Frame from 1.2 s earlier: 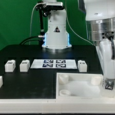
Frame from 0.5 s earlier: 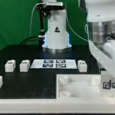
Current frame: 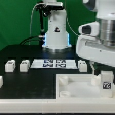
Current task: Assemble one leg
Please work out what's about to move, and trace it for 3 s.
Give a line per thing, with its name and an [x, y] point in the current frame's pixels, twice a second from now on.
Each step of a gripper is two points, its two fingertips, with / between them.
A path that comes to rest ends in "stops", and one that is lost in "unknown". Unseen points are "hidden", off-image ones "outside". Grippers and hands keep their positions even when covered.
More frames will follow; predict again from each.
white table leg with markers: [107, 84] [107, 84] [108, 84] [107, 84] [107, 84] [105, 84] [104, 84]
robot gripper: [97, 76]/[114, 84] [94, 80]/[114, 81] [100, 81]/[114, 82] [99, 79]/[114, 84] [105, 79]/[109, 86] [106, 79]/[104, 86] [107, 74]/[105, 85]

